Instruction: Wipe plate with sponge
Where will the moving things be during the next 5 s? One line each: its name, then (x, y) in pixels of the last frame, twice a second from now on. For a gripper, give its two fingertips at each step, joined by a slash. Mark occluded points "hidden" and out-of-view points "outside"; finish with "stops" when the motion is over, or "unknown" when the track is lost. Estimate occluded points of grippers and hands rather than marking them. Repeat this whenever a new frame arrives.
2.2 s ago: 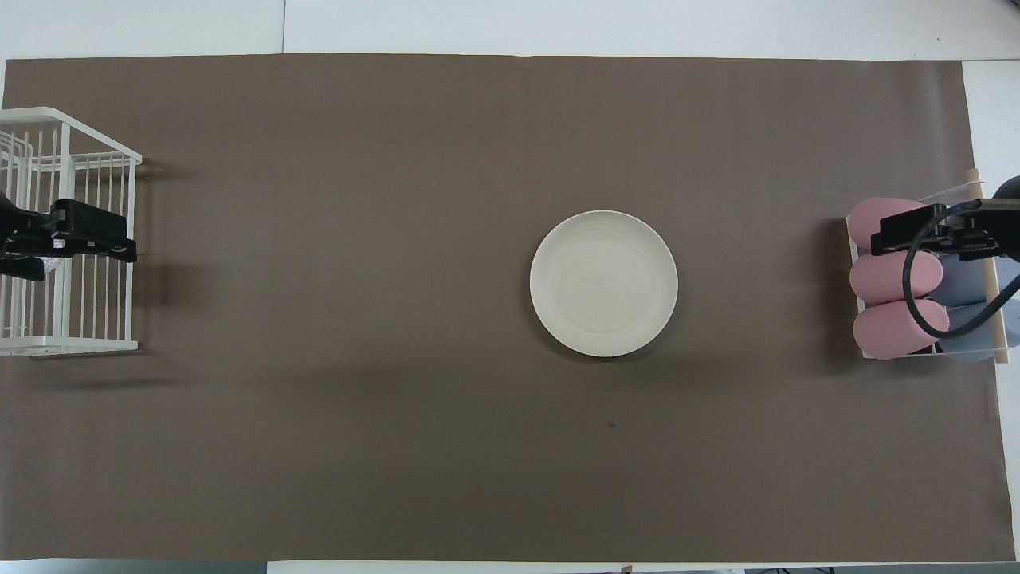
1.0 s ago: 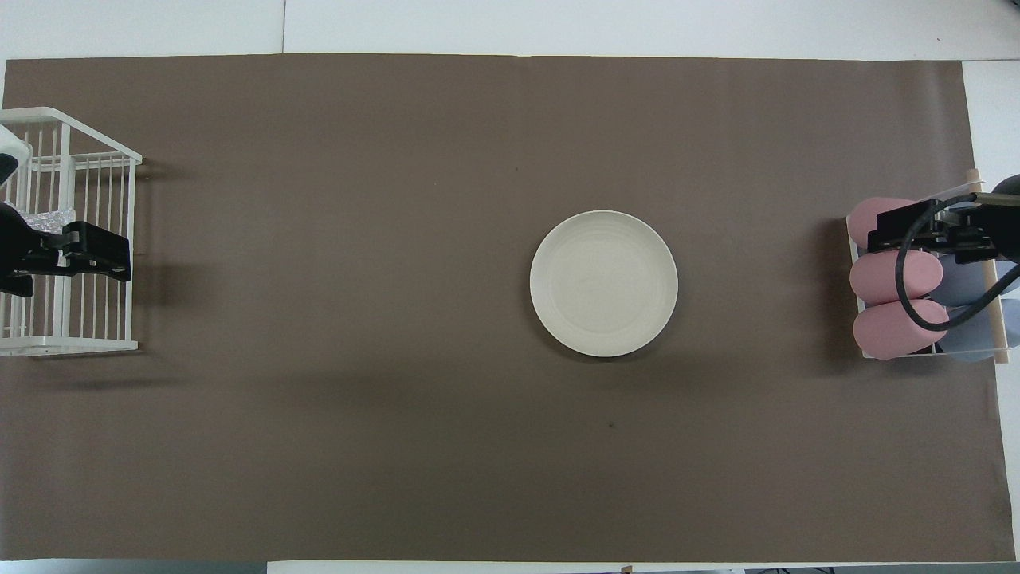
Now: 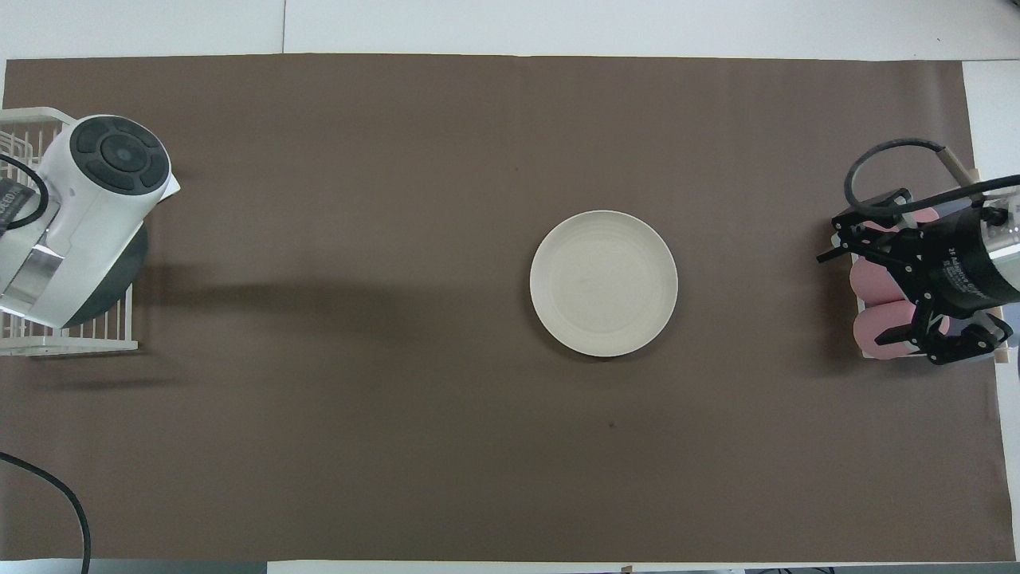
silver mesh sponge: hidden hidden hidden hidden (40, 247) (129, 249) (255, 257) (340, 280) (419, 323) (464, 357) (462, 372)
robot's left gripper: (96, 245)/(7, 229) (82, 244)/outside (55, 240)/(14, 234) (36, 234)/(31, 234) (32, 227)/(26, 227) (127, 242)/(123, 244) (229, 237)/(227, 240) (344, 269)/(343, 272) (418, 317)/(418, 320) (438, 349)/(437, 351) (441, 365)/(441, 367)
robot's right gripper: (880, 332)/(825, 257) (863, 344)/(809, 267) (795, 367)/(759, 281) (769, 379)/(735, 292) (737, 381)/(706, 293) (692, 394)/(663, 304) (680, 400)/(650, 310) (627, 402)/(598, 312) (552, 414)/(533, 324) (506, 423)/(490, 336) (497, 422)/(485, 351)

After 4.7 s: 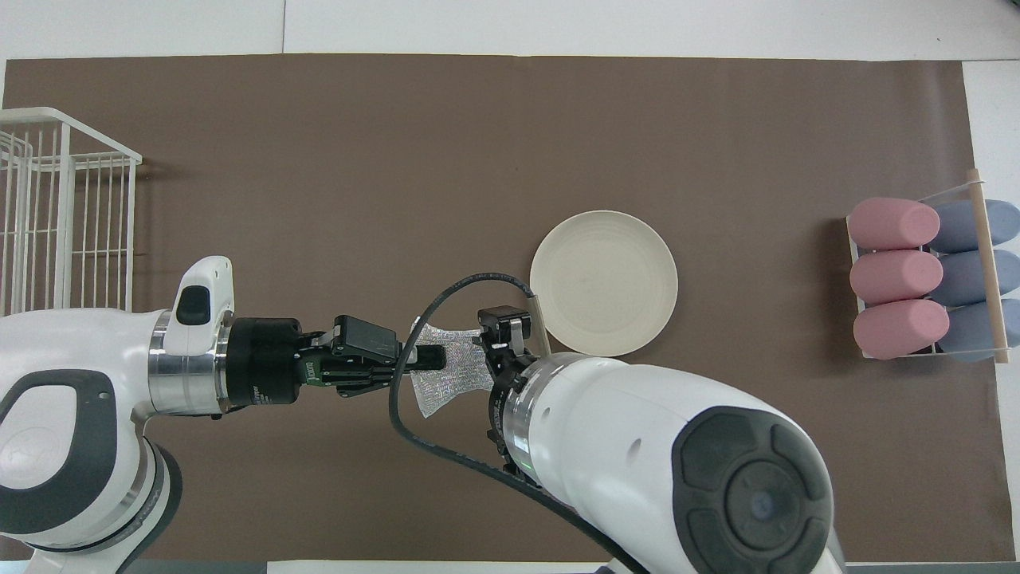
silver mesh sponge: (462, 365) (462, 379) (459, 386) (466, 386) (537, 304) (563, 301) (616, 278) (582, 292) (605, 276) (595, 281) (567, 298)
robot's left gripper: (438, 354)/(438, 356) (443, 372)/(442, 374) (445, 378)/(444, 380) (436, 373)/(426, 396) (399, 364)/(380, 390) (356, 377)/(322, 396) (334, 379)/(290, 391) (317, 372)/(268, 382) (271, 354)/(212, 359) (218, 336)/(148, 337) (211, 332)/(140, 335)
robot's right gripper: (498, 428)/(483, 341) (493, 405)/(486, 367) (489, 386)/(487, 377) (537, 352)/(535, 345) (564, 291)/(561, 286) (587, 285)/(584, 280) (630, 266)/(627, 262) (576, 290)/(573, 286) (625, 267)/(622, 263) (592, 283)/(589, 278) (584, 289)/(582, 284)

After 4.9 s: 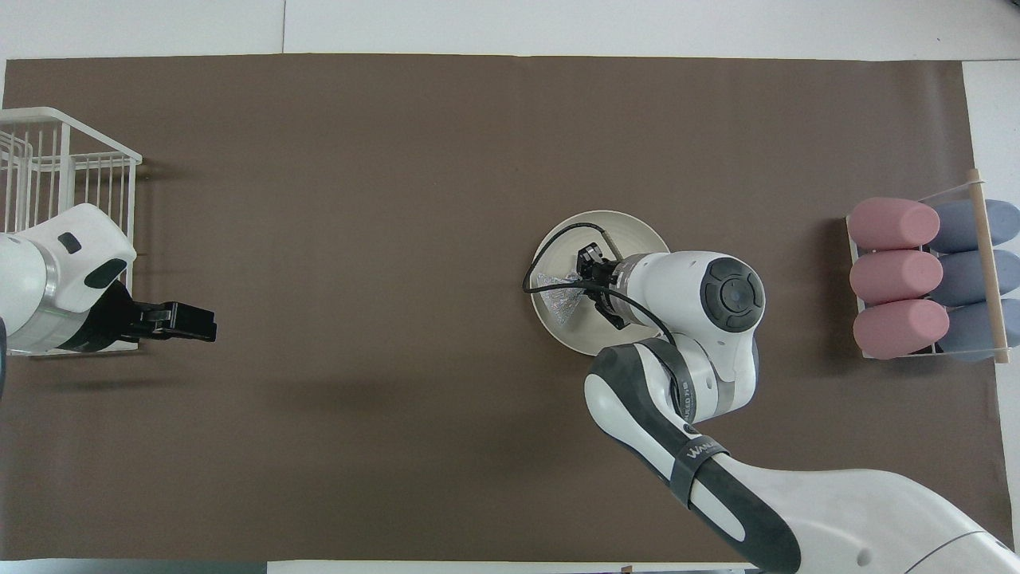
silver mesh sponge: (563, 298) (593, 299) (597, 338) (541, 353) (531, 354) (531, 356) (532, 357) (535, 357) (524, 350) (477, 347) (406, 372)
robot's left gripper: (209, 332)/(138, 335) (249, 324)/(192, 338) (315, 291)/(284, 332) (397, 276)/(374, 327) (474, 277)/(447, 332) (524, 296)/(495, 343) (522, 330)/(519, 334) (519, 330)/(517, 333) (499, 320)/(497, 323) (453, 309)/(452, 312) (383, 339)/(380, 342)
robot's right gripper: (583, 288)/(580, 283) (634, 293)/(631, 286) (648, 329)/(645, 321) (566, 354)/(564, 345) (567, 351)/(565, 342) (567, 351)/(565, 342) (566, 352)/(564, 343) (575, 371)/(563, 336) (674, 347)/(614, 286) (801, 294)/(726, 265) (865, 254)/(785, 250)

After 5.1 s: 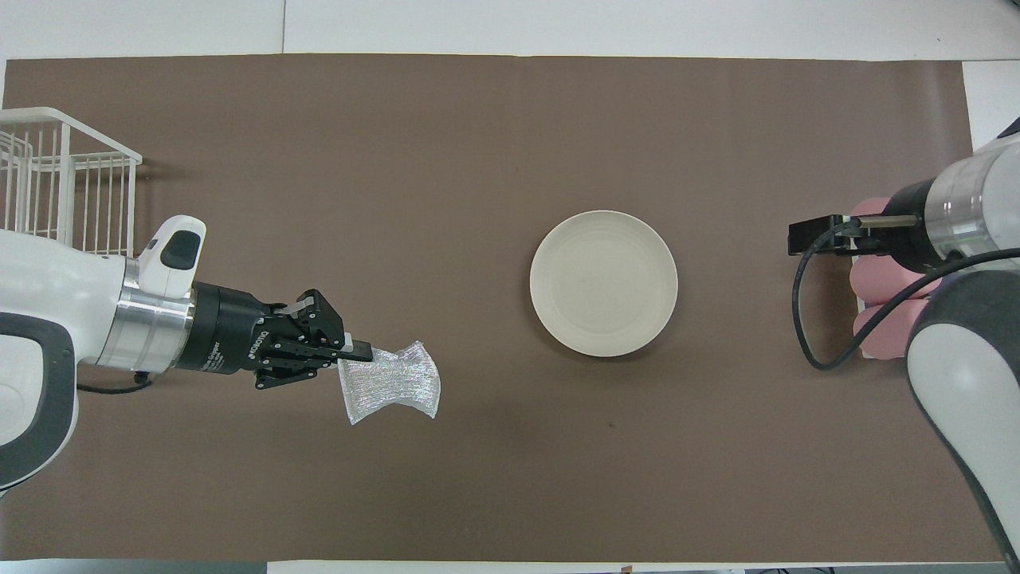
silver mesh sponge: (389, 383) (320, 408) (210, 392) (120, 367) hidden hidden hidden hidden hidden hidden hidden
robot's left gripper: (369, 349)/(367, 352) (299, 383)/(296, 385) (207, 367)/(203, 367) (105, 333)/(100, 333) (12, 274)/(5, 273) outside (7, 235)/(1, 235) (25, 242)/(19, 242) (51, 235)/(6, 237) (71, 231)/outside (88, 230)/outside
robot's right gripper: (873, 246)/(792, 245) (904, 241)/(824, 246) (916, 255)/(836, 258) (931, 257)/(851, 260) (948, 254)/(866, 255) stops

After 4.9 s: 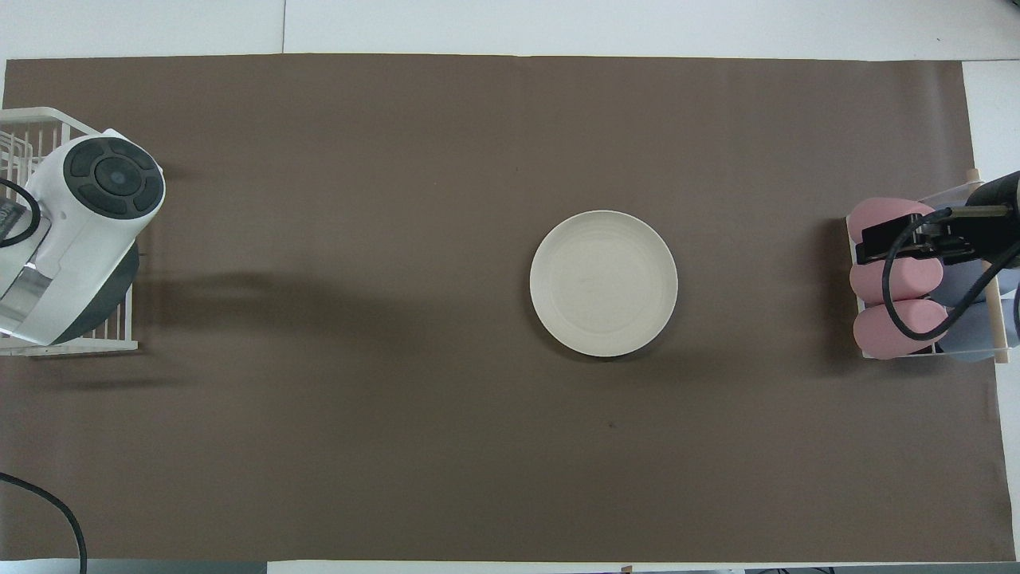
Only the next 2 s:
robot's left gripper: (86, 230)/outside (108, 222)/(21, 235) (148, 226)/(67, 253) (146, 284)/(59, 313) (134, 285)/(50, 314)

